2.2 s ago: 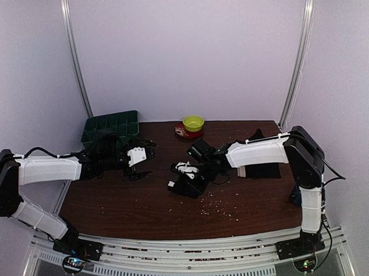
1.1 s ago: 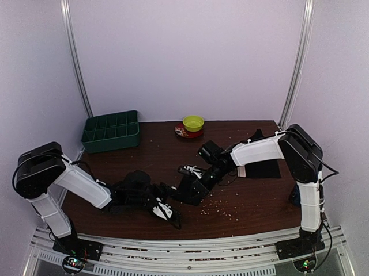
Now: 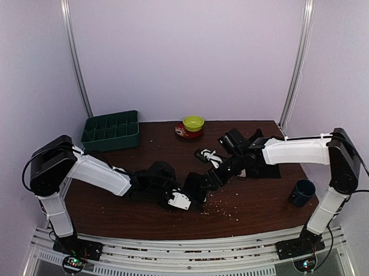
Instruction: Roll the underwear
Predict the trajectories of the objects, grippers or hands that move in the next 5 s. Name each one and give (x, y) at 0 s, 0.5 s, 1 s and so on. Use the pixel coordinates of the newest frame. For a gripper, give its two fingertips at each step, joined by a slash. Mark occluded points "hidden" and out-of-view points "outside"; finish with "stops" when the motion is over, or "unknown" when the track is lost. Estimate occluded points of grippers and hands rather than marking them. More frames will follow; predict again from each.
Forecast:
small black underwear bundle: (194, 187) (193, 186) (193, 183) (192, 182) (190, 182) (187, 184) (187, 186) (186, 185) stops
left gripper: (203, 208)/(196, 194) (192, 195)/(193, 191) (186, 187)/(189, 184) (185, 185)/(188, 183) (181, 185)/(184, 182) (169, 191)/(177, 183) (165, 198)/(175, 182) (179, 200)/(180, 186) (190, 208)/(183, 190) (195, 208)/(188, 190) (189, 193)/(187, 185)
right gripper: (205, 188)/(201, 183) (217, 194)/(212, 189) (213, 207)/(207, 199) (200, 201)/(196, 193) (192, 198)/(188, 189) (190, 196)/(187, 189) (188, 192)/(185, 187) (188, 190)/(183, 186) (188, 190)/(184, 185) (189, 189)/(185, 185) (203, 182)/(199, 178)

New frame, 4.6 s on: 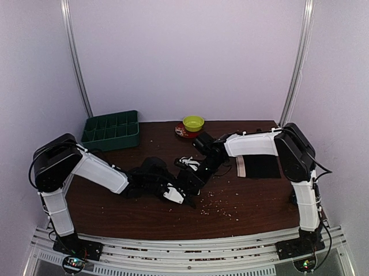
small black underwear bundle: (187, 184) (185, 183) (185, 179) (182, 179) (181, 179) (179, 178) (175, 177) (176, 177) (177, 177) (175, 173) (168, 159)
left gripper: (196, 208)/(189, 190) (186, 188)/(187, 183) (178, 180)/(181, 177) (176, 178)/(180, 175) (174, 177)/(178, 175) (172, 177)/(175, 174) (166, 177)/(170, 175) (168, 177)/(172, 174) (170, 177)/(174, 175) (170, 173)/(173, 171) (163, 161)/(166, 158)
right gripper: (190, 189)/(186, 185) (209, 179)/(203, 176) (211, 202)/(206, 196) (186, 199)/(182, 188) (184, 194)/(181, 185) (184, 193)/(181, 183) (182, 196)/(180, 185) (182, 196)/(180, 186) (183, 196)/(180, 186) (184, 195)/(181, 186) (189, 192)/(184, 185)

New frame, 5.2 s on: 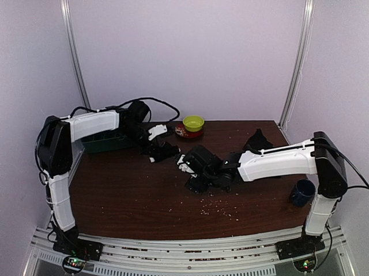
small black underwear bundle: (164, 152) (114, 116) (99, 118) (90, 121) (90, 123) (91, 127) (93, 131) (93, 132) stops
green divided organizer tray: (111, 132) (111, 132) (111, 132) (111, 132) (111, 132) (113, 133) (116, 137) (115, 140) (112, 142) stops
left gripper: (160, 155)/(163, 151) (111, 119)/(114, 116) (97, 121)/(100, 119) (89, 124)/(92, 122) (89, 126)/(93, 124) (90, 129)/(94, 127) (93, 133)/(96, 131) (92, 134)/(96, 132) (91, 135)/(95, 133) (91, 135)/(95, 133) (91, 137)/(98, 135)
right gripper: (191, 190)/(186, 185) (196, 192)/(191, 186) (196, 193)/(190, 187) (195, 195)/(189, 189) (194, 196)/(189, 190) (194, 196)/(189, 190) (194, 197)/(189, 191) (193, 198)/(188, 192) stops

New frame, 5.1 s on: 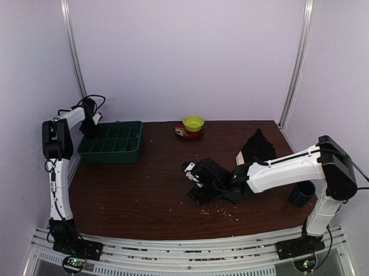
black underwear with beige waistband: (258, 158) (258, 158) (258, 158) (258, 158) (250, 162) (218, 179) (208, 183) (209, 182) (209, 181) (211, 178) (212, 176)
left gripper: (91, 137)/(99, 135) (94, 124)/(100, 117) (124, 140)/(129, 134) (150, 168)/(157, 164) (154, 174)/(161, 170) (155, 180)/(160, 177) (172, 192)/(171, 186) (194, 205)/(186, 196) (205, 214)/(196, 202) (197, 194)/(193, 188) (191, 179)/(191, 176)
right gripper: (192, 200)/(187, 194) (214, 181)/(209, 169) (228, 176)/(224, 162) (233, 178)/(231, 165) (229, 177)/(227, 169) (195, 195)/(192, 189) (199, 191)/(195, 184) (218, 177)/(214, 170) (228, 172)/(223, 163) (222, 189)/(215, 180) (214, 209)/(207, 201)

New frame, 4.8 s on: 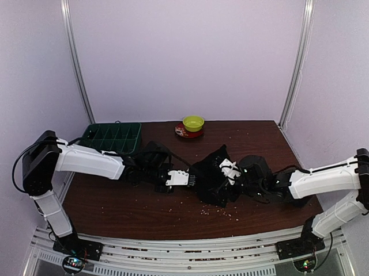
black underwear with beige waistband: (212, 177) (213, 175) (212, 174) (209, 174) (188, 171) (188, 177) (196, 185) (197, 183) (197, 183) (194, 181) (189, 181)
left gripper: (191, 181)/(191, 178) (190, 177)/(190, 174) (187, 174)/(187, 171) (183, 168)/(184, 166) (169, 138)/(170, 135) (171, 153)/(170, 150) (178, 185)/(176, 182) (203, 194)/(202, 184) (206, 187)/(205, 182) (200, 170)/(199, 167) (190, 156)/(189, 154)
right gripper: (217, 201)/(210, 191) (209, 214)/(204, 206) (213, 206)/(211, 200) (211, 193)/(209, 188) (203, 165)/(201, 161) (206, 162)/(203, 158) (212, 164)/(209, 161) (214, 160)/(212, 157) (216, 160)/(213, 156) (217, 164)/(214, 159) (218, 176)/(212, 169)

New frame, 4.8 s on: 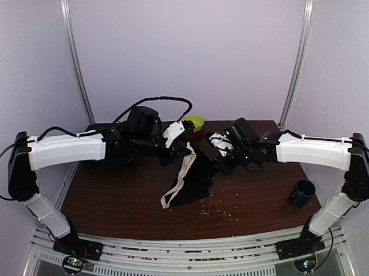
black underwear with beige waistband: (189, 179) (187, 185) (187, 185) (187, 185) (185, 183) (179, 181) (187, 199) (201, 186) (200, 179) (198, 174) (197, 180)
left gripper: (191, 152)/(190, 150) (188, 165)/(187, 162) (188, 165)/(187, 162) (186, 163)/(185, 160) (178, 160)/(178, 157) (152, 159)/(152, 157) (135, 171)/(135, 168) (166, 161)/(168, 159) (169, 151)/(171, 149) (172, 149)/(173, 147) (175, 163)/(176, 161)
right gripper: (218, 170)/(213, 162) (217, 188)/(210, 183) (205, 204)/(199, 195) (203, 201)/(197, 192) (205, 194)/(202, 190) (208, 179)/(206, 175) (210, 168)/(209, 165) (214, 158)/(212, 154) (213, 148)/(211, 145) (213, 153)/(210, 150) (210, 174)/(208, 170)

